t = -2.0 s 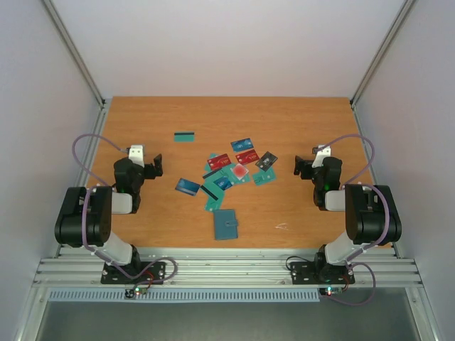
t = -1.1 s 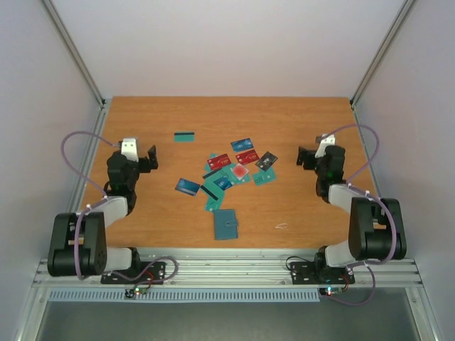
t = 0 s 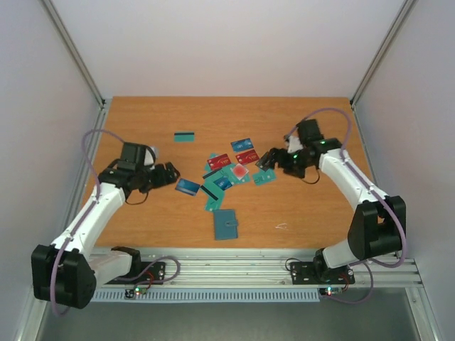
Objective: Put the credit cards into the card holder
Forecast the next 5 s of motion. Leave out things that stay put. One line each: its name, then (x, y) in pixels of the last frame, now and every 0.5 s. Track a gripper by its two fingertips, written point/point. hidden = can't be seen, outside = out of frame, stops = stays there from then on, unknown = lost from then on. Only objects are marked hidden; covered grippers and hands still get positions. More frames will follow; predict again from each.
blue card holder: (225, 224) (225, 224) (225, 224) (226, 224) (231, 220) (237, 216) stops
robot's left gripper: (160, 180)/(179, 173) (190, 213)/(204, 211) (208, 220)/(217, 219) (217, 219)/(221, 219) (225, 213)/(228, 213) (225, 208)/(233, 208) (223, 203)/(228, 204) (222, 211)/(225, 211) (228, 215)/(230, 215) stops
robot's right gripper: (263, 169)/(283, 167) (247, 205)/(259, 200) (239, 213)/(247, 210) (235, 215)/(241, 213) (239, 214)/(242, 213) (243, 209)/(248, 207) (243, 204)/(250, 201) (242, 215)/(250, 212) (234, 215)/(242, 213) (235, 217)/(240, 215) (240, 217)/(242, 217)

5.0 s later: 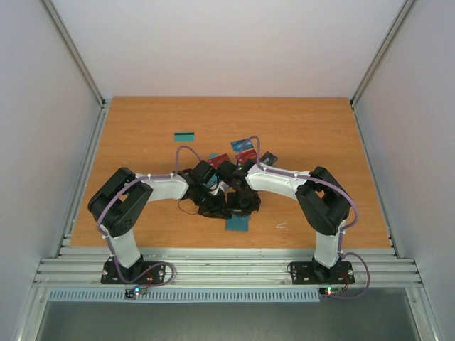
robot's left gripper: (230, 217)/(232, 217) (228, 217)/(230, 216) (221, 214)/(225, 214) (227, 205)/(233, 206) (236, 214)/(247, 222) (240, 218)/(252, 229) (236, 220)/(250, 232) (231, 218)/(246, 231) (225, 219)/(240, 231) (223, 220)/(238, 231) (231, 218)/(245, 230)
robot's right gripper: (240, 217)/(242, 217) (244, 215)/(244, 215) (258, 221)/(258, 221) (261, 222)/(263, 222) (265, 224)/(272, 223) (259, 219)/(266, 219) (255, 225)/(264, 226) (250, 217)/(260, 218) (248, 222)/(259, 220) (259, 223)/(263, 222) (267, 231)/(268, 231)

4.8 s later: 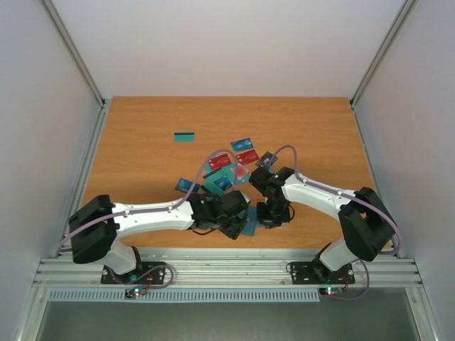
robot's left gripper: (229, 218)/(244, 229) (232, 219)/(248, 232) (236, 214)/(254, 233) (228, 209)/(246, 228) (226, 204)/(245, 223) (225, 199)/(243, 216) (224, 197)/(238, 208) (228, 205)/(235, 209) (233, 211)/(233, 211) (238, 216)/(238, 216) (239, 216)/(239, 216)
robot's right gripper: (266, 228)/(268, 228) (268, 229)/(268, 229) (264, 231)/(264, 231) (263, 231)/(263, 231) (263, 232)/(263, 232) (263, 232)/(263, 232) (263, 233)/(263, 233) (264, 232)/(264, 232) (266, 229)/(266, 229) (273, 229)/(273, 229) (278, 228)/(278, 228)

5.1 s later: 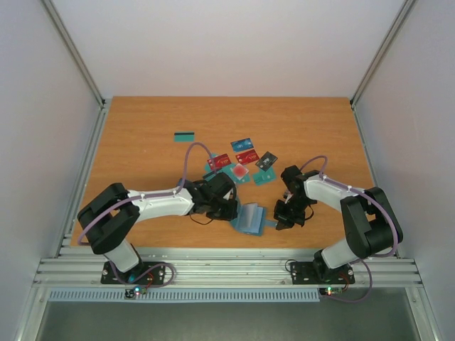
robot's right gripper: (278, 228)/(278, 228) (277, 228)/(278, 228) (270, 216)/(279, 217) (260, 210)/(268, 213) (248, 216)/(256, 218) (241, 215)/(249, 218) (246, 216)/(254, 217) (246, 219)/(255, 221) (244, 223)/(253, 225) (239, 219)/(247, 221) (234, 214)/(241, 217)

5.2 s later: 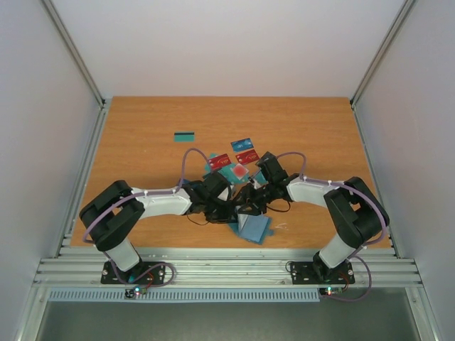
blue card holder: (250, 225) (251, 223) (251, 221) (252, 220) (252, 219) (252, 218) (254, 218) (255, 218) stops
robot's left gripper: (239, 221)/(239, 221) (237, 223)/(243, 223) (232, 220)/(245, 222) (234, 224)/(241, 225) (231, 217)/(239, 219) (216, 193)/(237, 202) (207, 188)/(223, 193) (204, 186)/(206, 186) stops
robot's right gripper: (230, 207)/(237, 210) (230, 208)/(236, 211) (230, 209)/(236, 212) (232, 209)/(239, 212) (237, 214)/(243, 216) (238, 218)/(243, 219) (235, 208)/(241, 209) (226, 194)/(232, 195) (226, 193)/(232, 194) stops

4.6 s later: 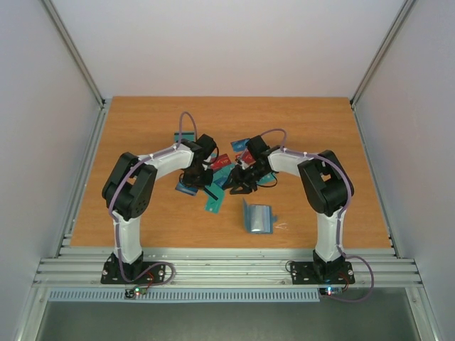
teal card with black stripe: (212, 190) (212, 190) (212, 190) (212, 189) (211, 188) (217, 174) (225, 153) (233, 133) (234, 120) (235, 116) (243, 123)
robot's left gripper: (204, 188)/(204, 188) (204, 188)/(204, 188) (204, 189)/(204, 189) (205, 189)/(205, 189) (205, 189)/(205, 189) (201, 185)/(206, 185) (190, 162)/(204, 161) (204, 142)/(216, 134) (225, 121)/(226, 115) (231, 115)/(231, 115) (238, 124)/(238, 124)
robot's right gripper: (223, 190)/(229, 191) (223, 191)/(229, 192) (220, 190)/(225, 192) (219, 190)/(223, 191) (219, 190)/(219, 190) (219, 192)/(219, 192) (228, 172)/(228, 172) (240, 144)/(240, 144) (241, 124)/(241, 124) (239, 122)/(241, 123) (257, 117)/(259, 118)

